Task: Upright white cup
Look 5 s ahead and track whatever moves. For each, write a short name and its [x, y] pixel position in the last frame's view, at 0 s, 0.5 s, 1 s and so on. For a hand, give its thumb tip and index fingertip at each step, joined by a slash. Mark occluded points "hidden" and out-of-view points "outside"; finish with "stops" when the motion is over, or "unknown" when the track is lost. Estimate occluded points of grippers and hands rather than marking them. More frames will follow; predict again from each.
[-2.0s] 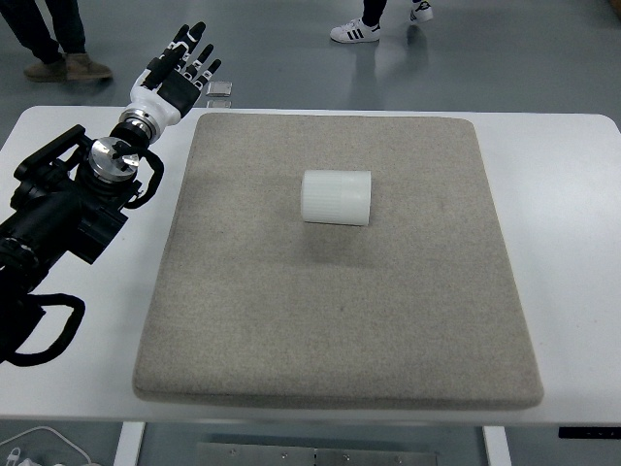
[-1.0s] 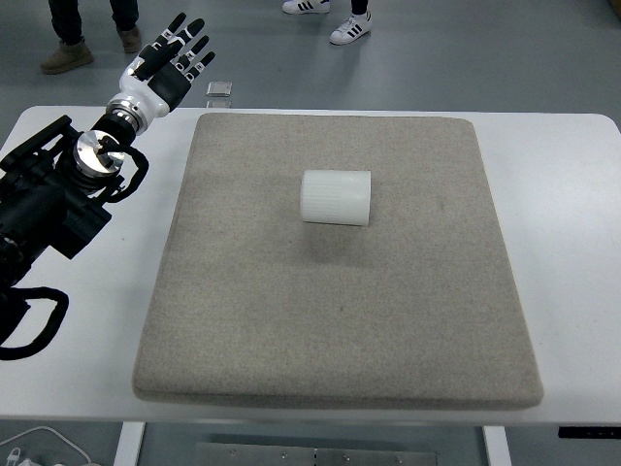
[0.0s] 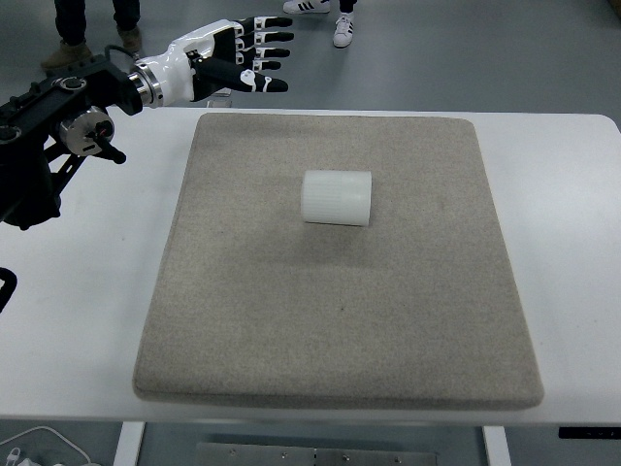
white cup: [336, 197] [336, 197] [336, 197] [336, 197] [336, 197] [336, 197] [336, 197] [337, 192] [337, 156] [329, 91] [279, 63]
black and white robot hand: [287, 86]/[292, 21] [317, 158]/[345, 87] [328, 200]/[365, 135] [341, 207]/[379, 144] [350, 216]/[386, 155] [353, 225]/[388, 166] [351, 230]/[385, 179] [353, 224]/[385, 179] [362, 183]/[386, 133] [355, 99]/[367, 47] [299, 56]/[301, 7]

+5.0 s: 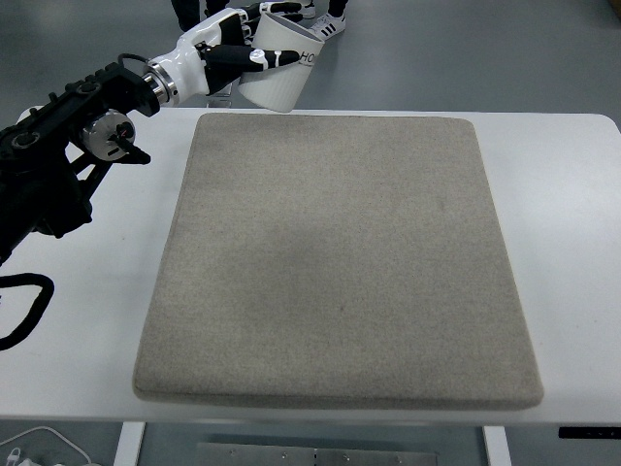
white cup: [279, 63] [262, 71] [272, 110] [280, 151] [272, 173] [270, 177] [267, 174] [263, 186] [263, 192] stops
black and white robot hand: [299, 56]/[301, 7] [272, 67]/[267, 10] [280, 111]/[282, 54] [290, 156]/[299, 102] [282, 176]/[290, 126] [282, 179]/[287, 131] [280, 176]/[276, 113] [278, 172]/[274, 101] [245, 98]/[233, 26] [190, 48]/[158, 3] [166, 77]/[158, 38]

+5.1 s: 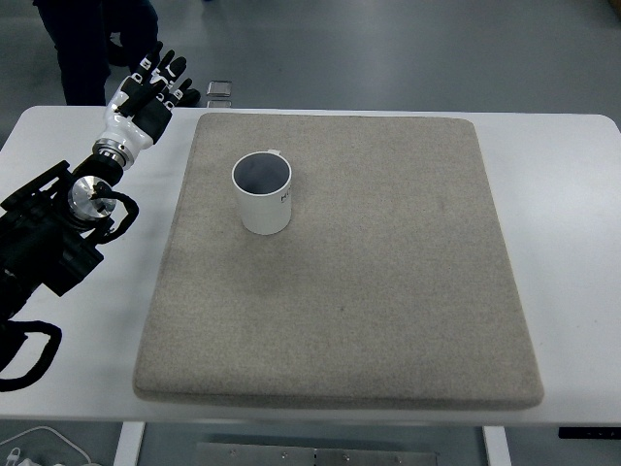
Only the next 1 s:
black and white robot hand: [164, 83]/[160, 44] [185, 84]/[198, 61] [187, 78]/[201, 53]

